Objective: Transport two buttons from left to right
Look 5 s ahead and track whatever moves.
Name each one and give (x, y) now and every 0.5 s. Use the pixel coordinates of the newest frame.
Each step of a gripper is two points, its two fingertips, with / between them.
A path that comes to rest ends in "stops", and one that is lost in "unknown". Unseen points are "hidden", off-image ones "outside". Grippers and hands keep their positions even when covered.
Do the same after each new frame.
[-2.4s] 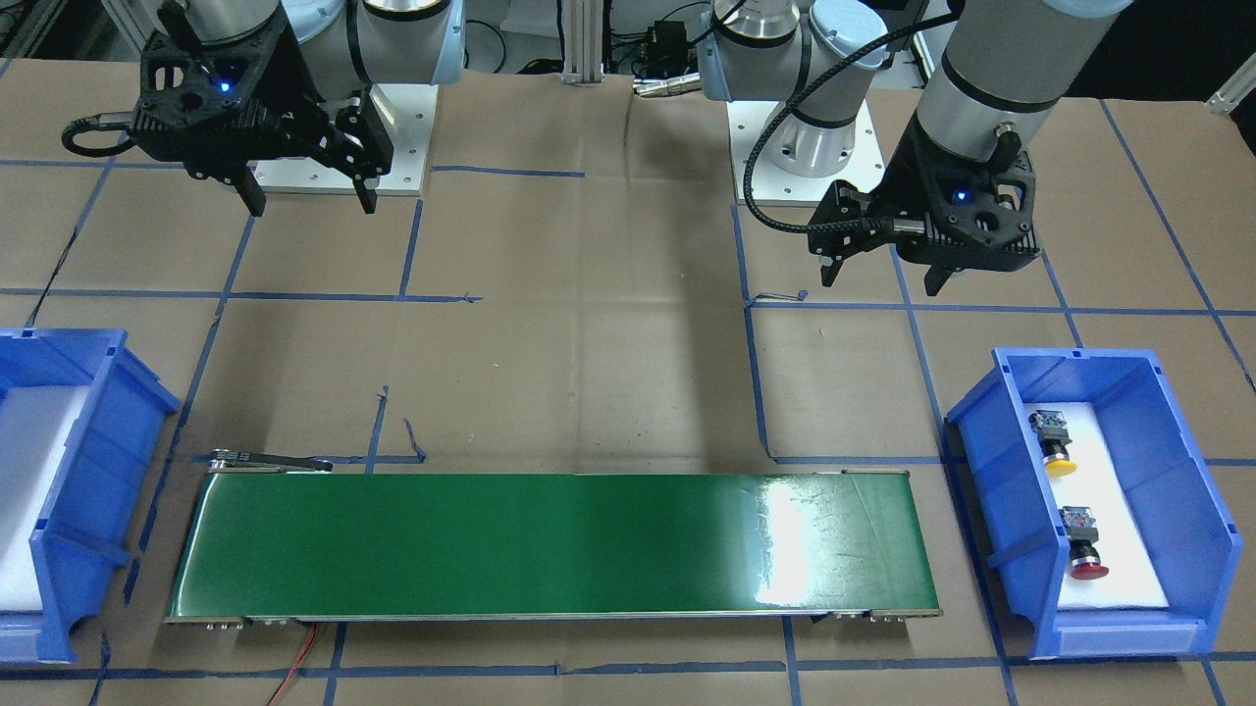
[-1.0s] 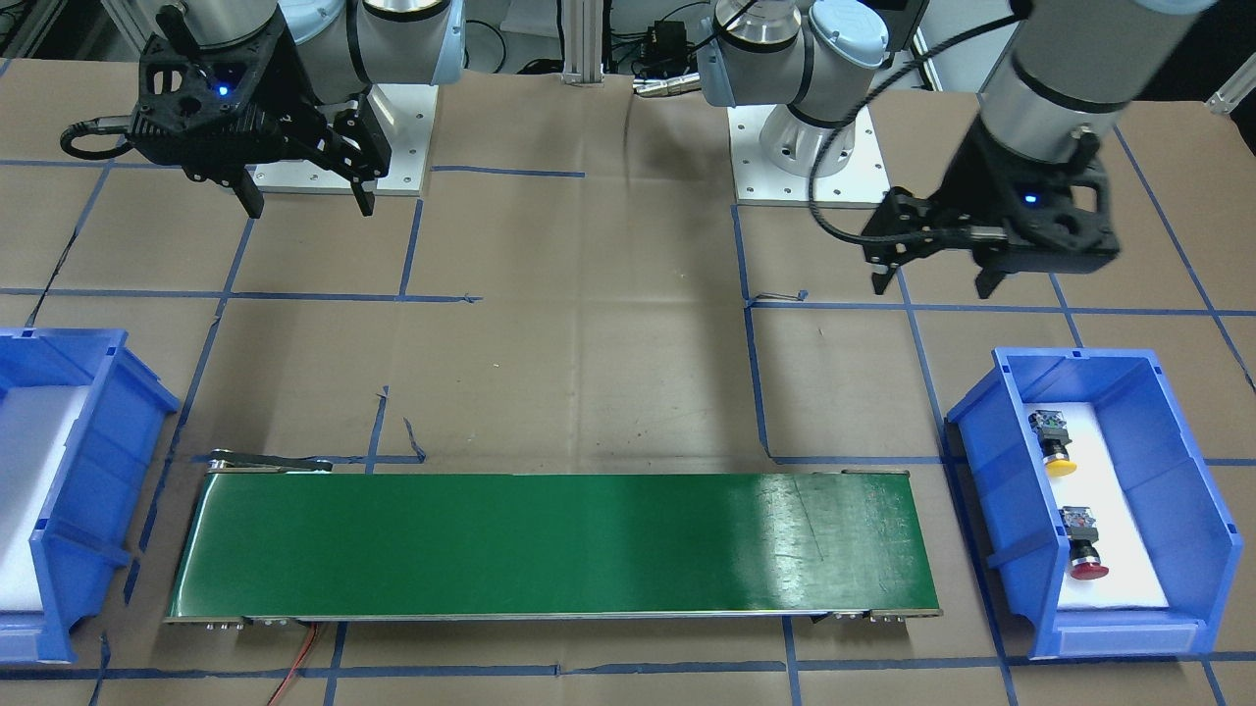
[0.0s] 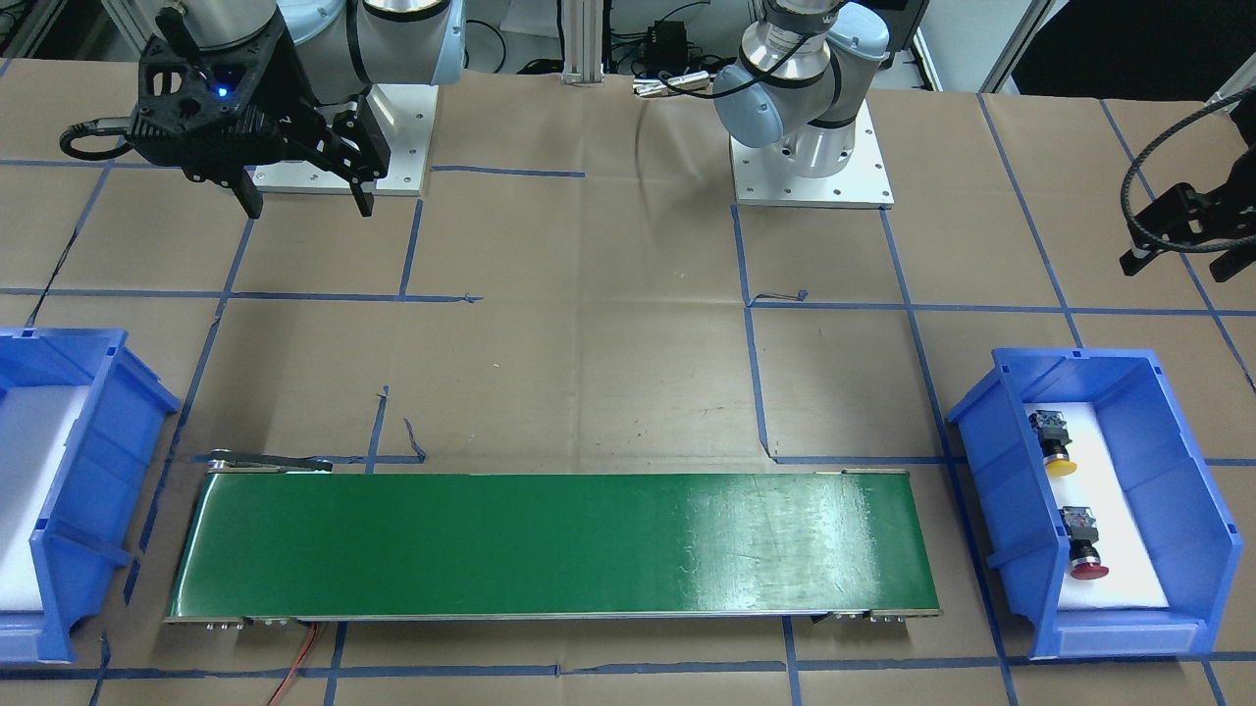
yellow push button: (1054, 443) (1054, 443) (1054, 443) (1054, 443) (1054, 443) (1054, 443) (1054, 443) (1065, 443) (1076, 443) (1099, 432) (1123, 420)
robot's left gripper: (1207, 277)/(1124, 271) (1211, 307)/(1134, 301) (1181, 362)/(1103, 358) (1151, 402)/(1077, 397) (1120, 424)/(1050, 418) (1089, 432)/(1022, 427) (1079, 435)/(1015, 429) (1068, 438)/(1021, 434) (1079, 435)/(1049, 433) (1155, 379)/(1122, 378) (1160, 377)/(1122, 377)

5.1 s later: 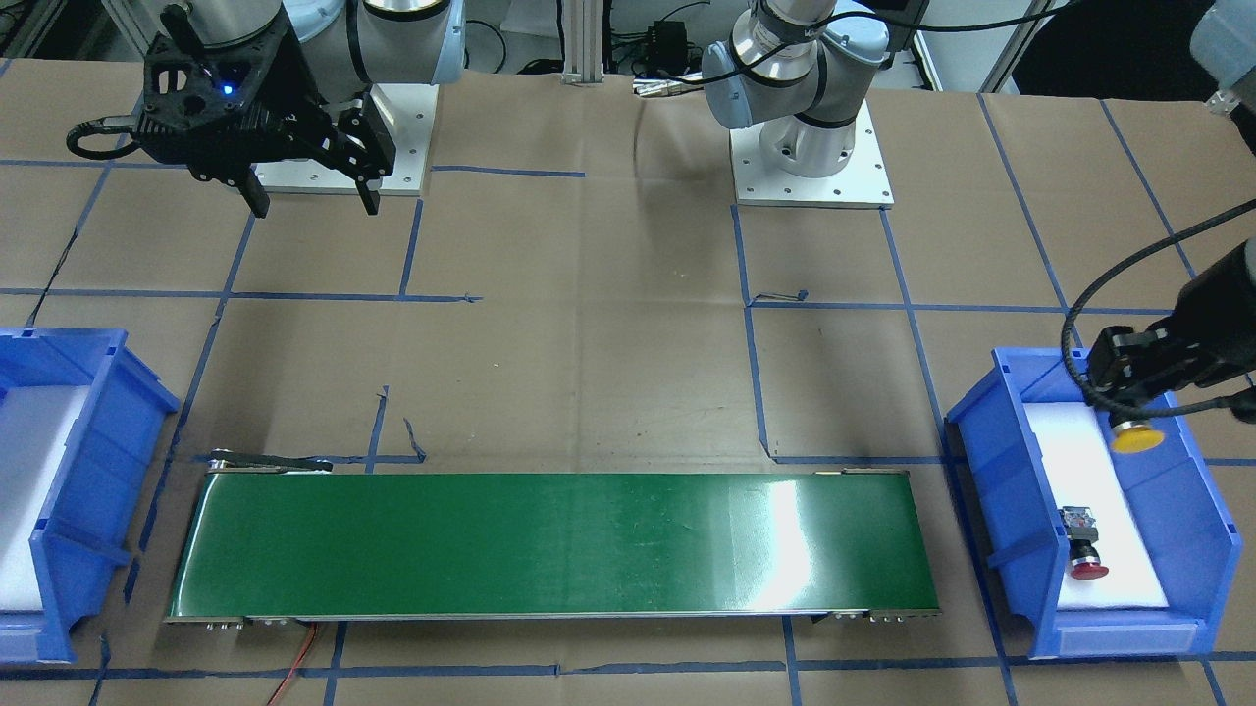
yellow push button: (1128, 418) (993, 474) (891, 517) (871, 527) (851, 537) (831, 538) (810, 536) (789, 536) (769, 536) (748, 537) (726, 537)
robot's left gripper: (1126, 397)/(1088, 397) (973, 473)/(933, 472) (896, 502)/(861, 501) (871, 519)/(838, 517) (870, 523)/(832, 522) (923, 524)/(840, 524) (981, 456)/(886, 456) (1083, 435)/(987, 437) (1223, 421)/(1131, 419) (1220, 453)/(1134, 448) (1202, 501)/(1119, 496)
robot's right gripper: (372, 211)/(271, 213) (371, 212)/(270, 214) (372, 213)/(271, 215) (372, 213)/(272, 215) (372, 213)/(272, 215) (372, 213)/(271, 215) (372, 213)/(272, 215) (371, 213)/(271, 215) (370, 235)/(271, 237) (369, 285)/(270, 286) (371, 330)/(271, 332)

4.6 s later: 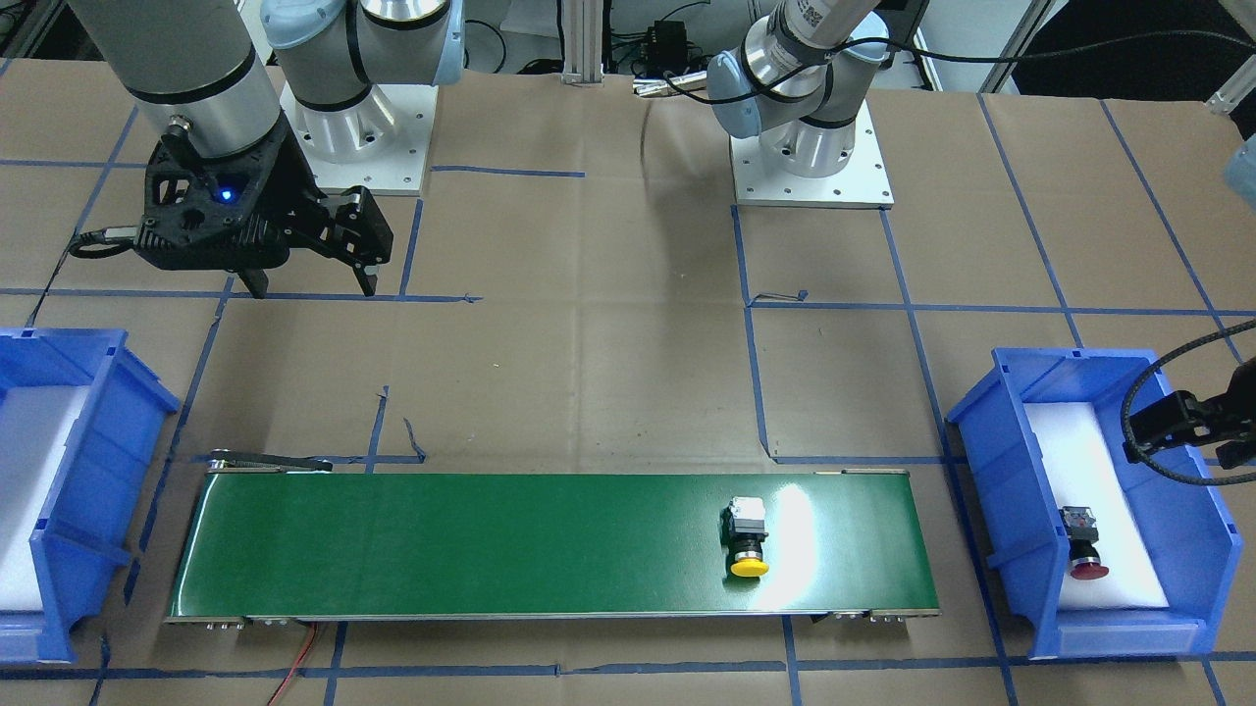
yellow push button: (746, 537) (724, 537) (702, 537) (680, 537) (658, 537) (636, 537) (614, 537) (593, 539) (572, 539) (550, 539) (528, 539)
red push button: (1081, 543) (1081, 543) (1082, 543) (1082, 543) (1083, 543) (1105, 532) (1134, 517) (1139, 484) (1111, 470) (1011, 498) (911, 526)
robot's left gripper: (1217, 459)/(1132, 454) (1200, 506)/(1117, 501) (1156, 535)/(1080, 532) (1127, 540)/(1055, 538) (1113, 542)/(1053, 540) (1102, 546)/(1071, 545) (1135, 516)/(1102, 515) (1191, 440)/(1153, 438) (1076, 464)/(1036, 463) (907, 484)/(867, 484) (864, 536)/(828, 535)
robot's right gripper: (369, 290)/(270, 292) (370, 335)/(270, 337) (373, 376)/(274, 379) (381, 403)/(285, 405) (390, 447)/(298, 449) (390, 464)/(297, 467) (397, 471)/(306, 475) (401, 475)/(311, 479) (404, 475)/(315, 479) (405, 476)/(316, 479) (407, 485)/(320, 488)

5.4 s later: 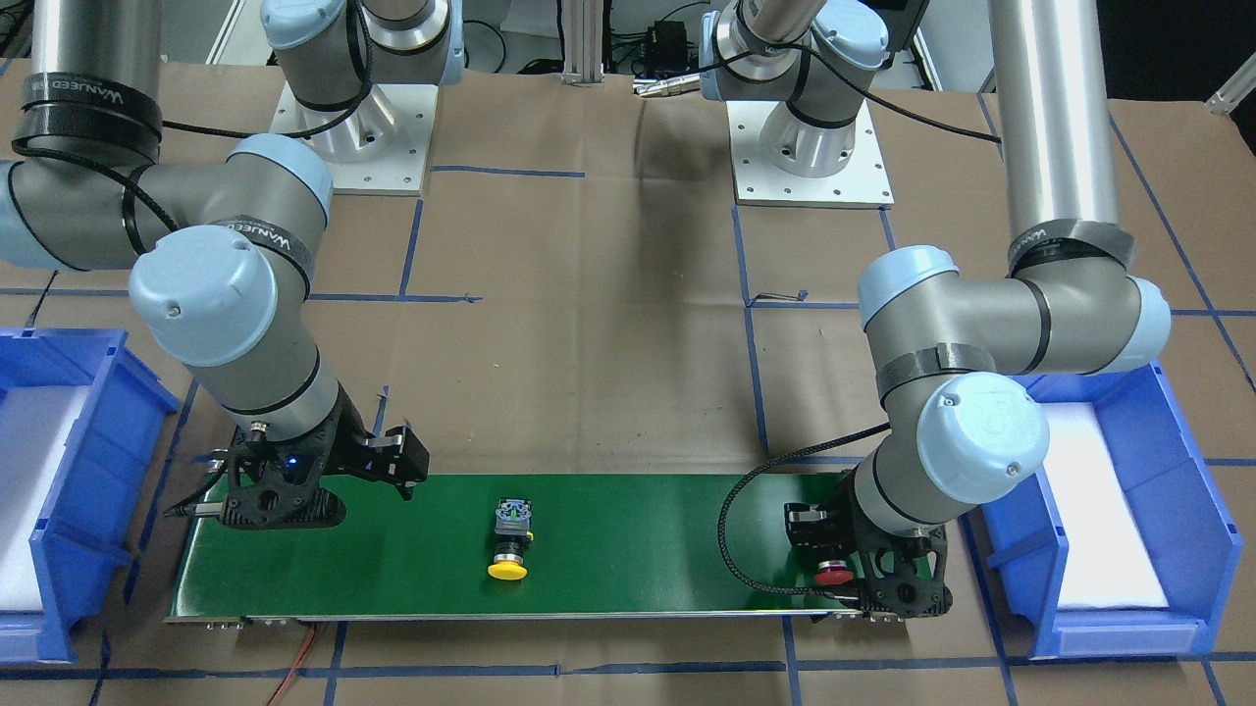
yellow push button: (510, 539) (488, 539) (466, 539) (443, 539) (421, 540) (399, 541) (378, 541) (356, 541) (331, 539) (193, 469) (86, 419)
red push button: (830, 549) (826, 544) (812, 540) (790, 538) (769, 537) (748, 537) (728, 537) (708, 537) (688, 537) (667, 537) (647, 537)
robot's left gripper: (842, 545)/(807, 543) (838, 536)/(804, 535) (845, 536)/(796, 534) (907, 505)/(819, 503) (940, 393)/(843, 389) (916, 296)/(824, 290) stops
robot's right gripper: (406, 491)/(320, 494) (408, 492)/(323, 492) (427, 499)/(346, 497) (424, 510)/(344, 503) (420, 515)/(341, 505) (422, 518)/(345, 508) (418, 522)/(340, 511) (397, 525)/(329, 514) (364, 523)/(329, 517) (283, 474)/(246, 469) (80, 385)/(36, 384)

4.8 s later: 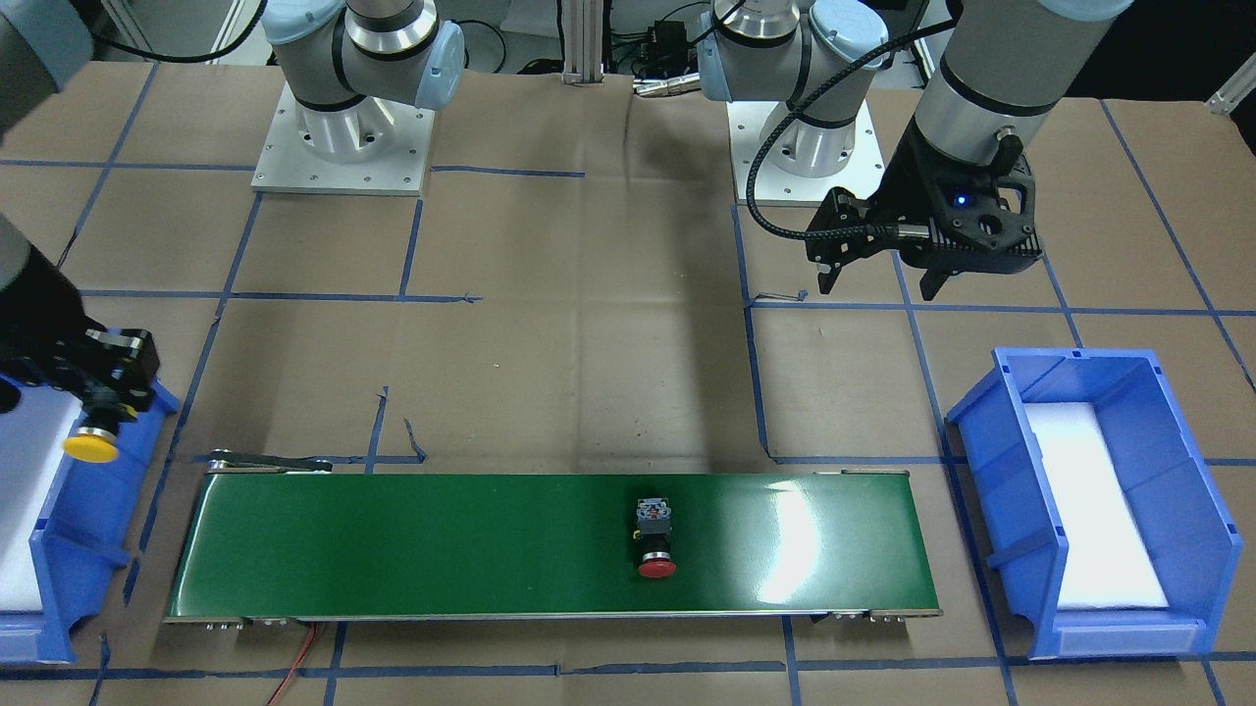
yellow push button: (100, 422) (57, 413) (14, 404) (19, 416) (42, 427) (55, 429) stops
red push button: (653, 537) (634, 537) (614, 537) (592, 537) (570, 537) (548, 537) (529, 537) (509, 537) (488, 537) (467, 538) (447, 539)
robot's right gripper: (148, 404)/(106, 402) outside (4, 408)/outside (46, 409)/(11, 410) (77, 411)/(44, 412) (91, 411)/(21, 413) (29, 419)/outside (6, 429)/outside (140, 414)/(39, 418) (251, 453)/(147, 464) (306, 502)/(204, 513)

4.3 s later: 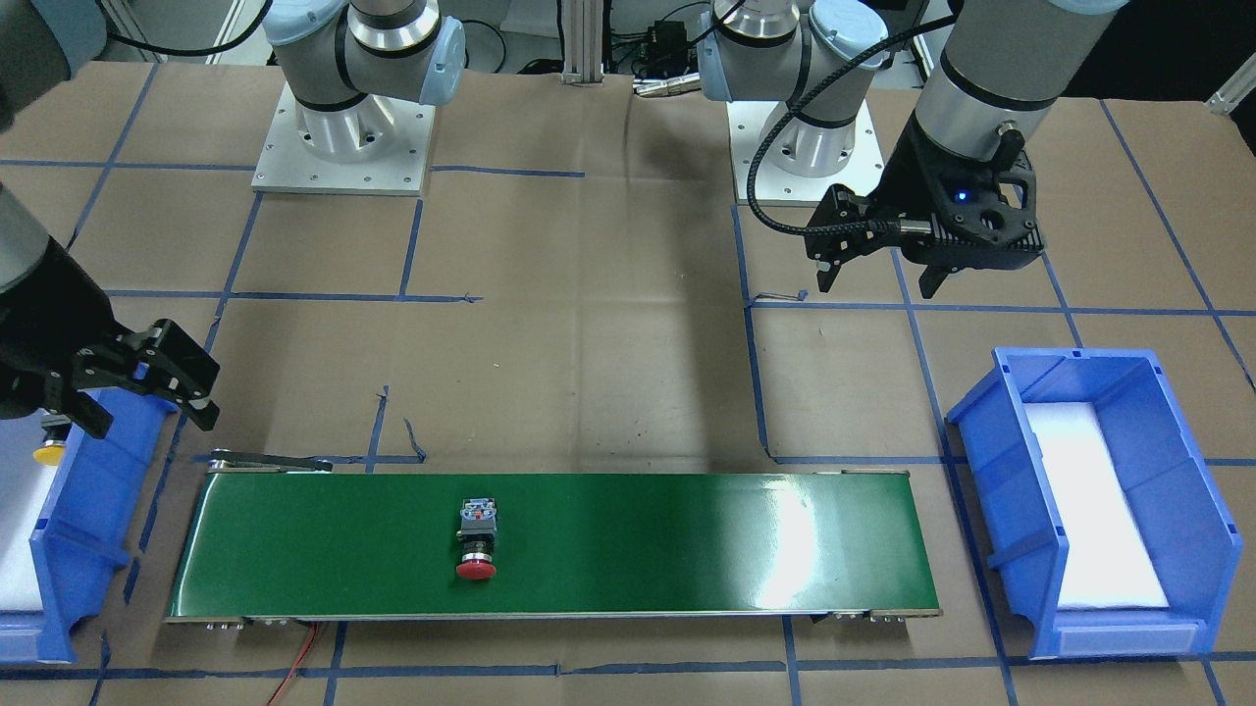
red push button: (477, 537) (456, 538) (435, 539) (413, 539) (391, 539) (367, 540) (343, 541) (314, 535) (285, 529) (269, 526) hidden
robot's right gripper: (209, 423)/(109, 431) (283, 485)/(177, 498) (324, 512)/(227, 520) (349, 518)/(259, 520) (359, 523)/(273, 522) (364, 522)/(279, 520) (371, 524)/(289, 522) (371, 526)/(296, 524) (333, 518)/(297, 517) (246, 488)/(206, 486) (50, 440)/(3, 442)

